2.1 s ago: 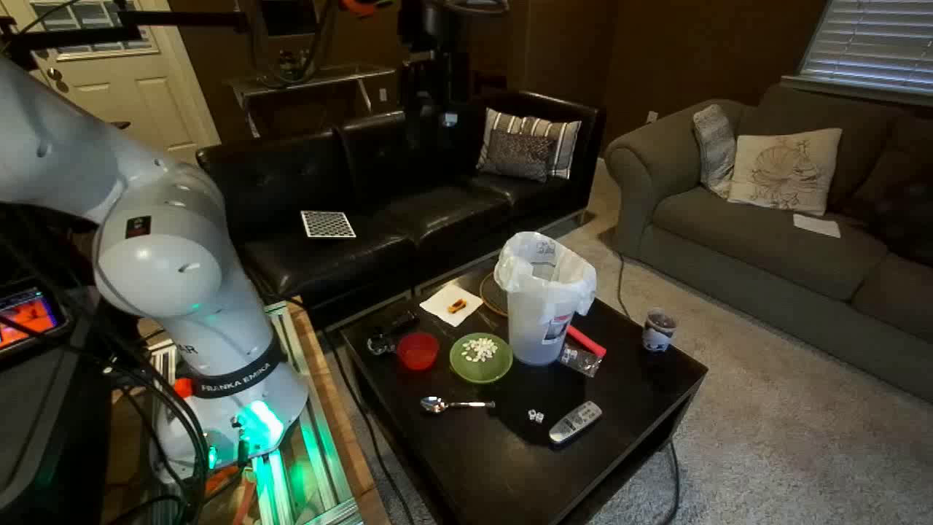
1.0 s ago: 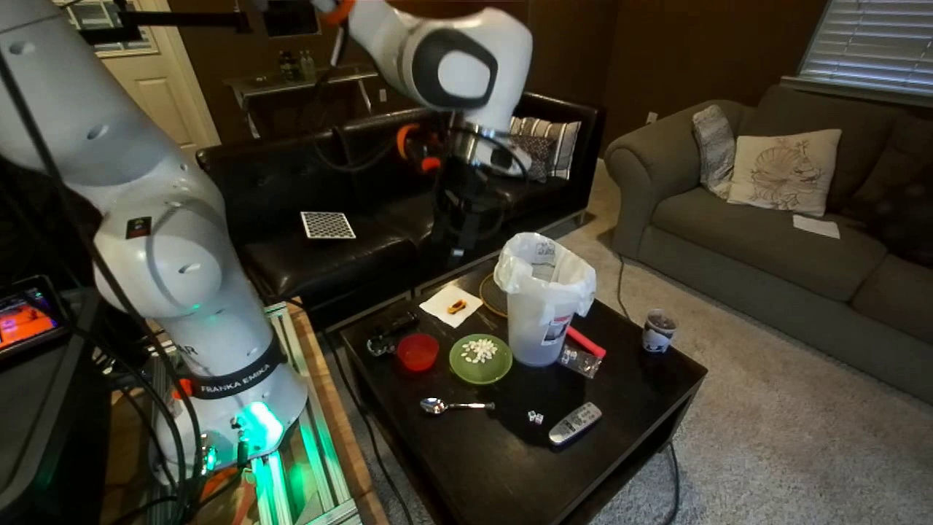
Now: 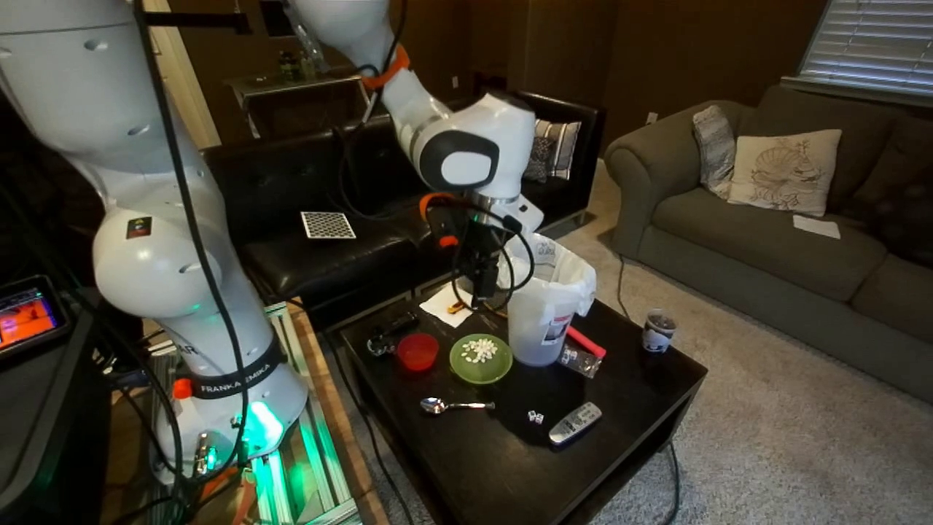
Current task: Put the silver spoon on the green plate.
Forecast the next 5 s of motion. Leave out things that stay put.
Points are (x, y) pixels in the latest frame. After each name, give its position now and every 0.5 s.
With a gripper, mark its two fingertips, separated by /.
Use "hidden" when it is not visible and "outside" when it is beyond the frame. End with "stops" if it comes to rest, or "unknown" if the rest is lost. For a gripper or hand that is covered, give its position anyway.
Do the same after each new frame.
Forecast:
gripper: (479, 304)/(468, 276) (462, 356)/(458, 323) (448, 388)/(444, 354) (472, 402)/(465, 370) (462, 419)/(459, 388) (461, 418)/(459, 387) (458, 414)/(459, 387) (460, 413)/(461, 395) (460, 407)/(460, 404) (457, 398)/(457, 396) (461, 375)/(460, 372)

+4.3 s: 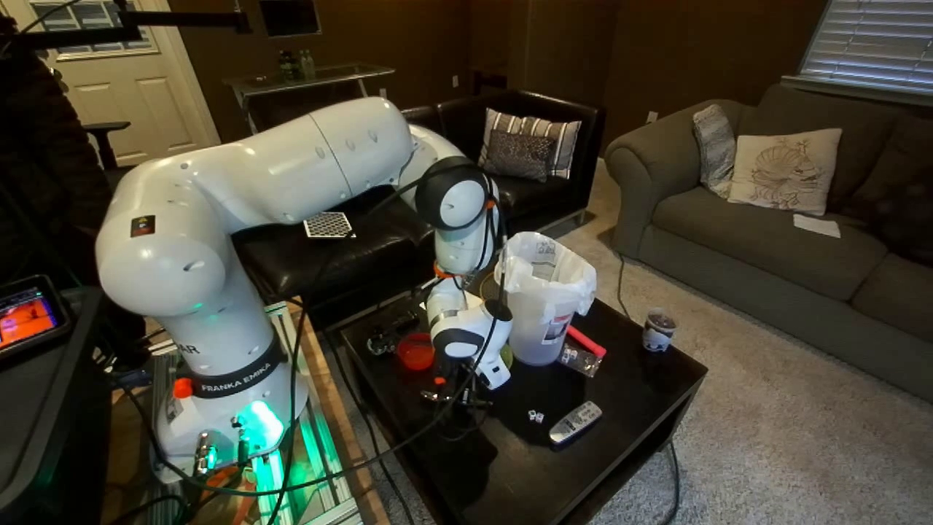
gripper: (458, 405)/(458, 403) (456, 384)/(455, 382) (468, 369)/(467, 366) (480, 381)/(480, 378) (481, 405)/(482, 398) (483, 416)/(485, 393) (462, 423)/(463, 392) (454, 414)/(453, 384) (451, 400)/(449, 371) (458, 409)/(458, 381) (455, 416)/(455, 397)

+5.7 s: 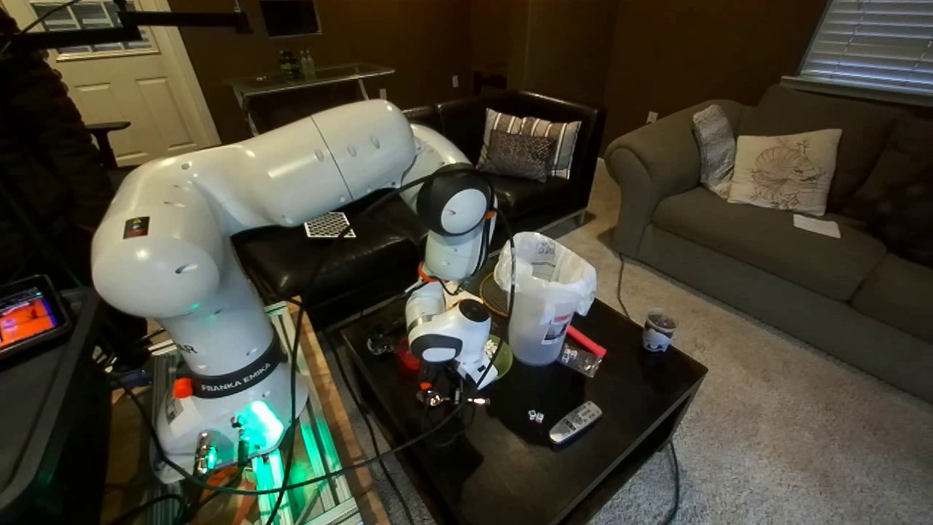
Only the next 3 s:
silver spoon: (450, 400) (452, 397) (458, 372) (476, 347) (484, 346) (486, 354) (488, 363)
gripper: (455, 404)/(455, 400) (455, 402)/(455, 399) (456, 381)/(456, 377) (468, 358)/(468, 355) (475, 351)/(475, 348) (478, 366)/(478, 363) (475, 374)/(475, 359)

